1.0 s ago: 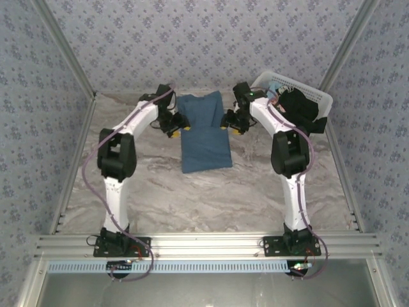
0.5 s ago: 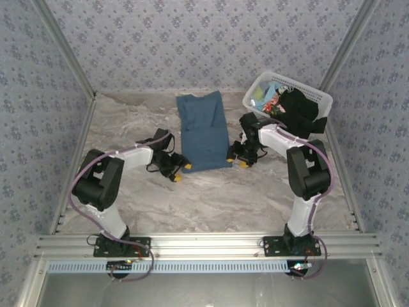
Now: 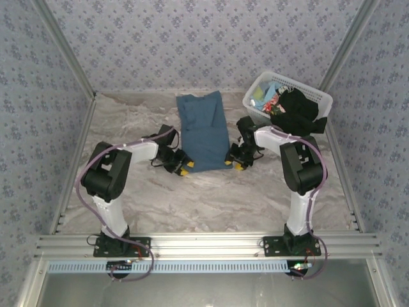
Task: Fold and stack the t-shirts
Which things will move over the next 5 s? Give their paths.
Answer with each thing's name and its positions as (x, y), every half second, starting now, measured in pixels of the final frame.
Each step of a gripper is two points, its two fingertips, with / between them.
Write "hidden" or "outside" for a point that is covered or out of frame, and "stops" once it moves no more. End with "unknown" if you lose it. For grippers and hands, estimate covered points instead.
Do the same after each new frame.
blue t-shirt: (204, 132) (206, 136) (206, 162) (204, 153) (202, 146) (202, 146) (202, 145) (188, 138) (154, 125) (129, 115) (130, 112)
robot's left gripper: (188, 172)/(192, 167) (188, 169)/(189, 169) (188, 194)/(188, 194) (185, 156)/(186, 156) (184, 127)/(187, 124) (182, 155)/(189, 147) (205, 170)/(208, 158) (207, 160)/(207, 157) (155, 143)/(155, 141) (132, 130)/(133, 129) (132, 132)/(134, 122)
robot's right gripper: (227, 164)/(235, 168) (230, 164)/(230, 164) (235, 190)/(235, 190) (228, 154)/(229, 154) (220, 125)/(224, 129) (232, 124)/(243, 130) (237, 157)/(246, 162) (241, 156)/(250, 162) (241, 152)/(250, 158) (237, 149)/(246, 154) (235, 142)/(246, 148)

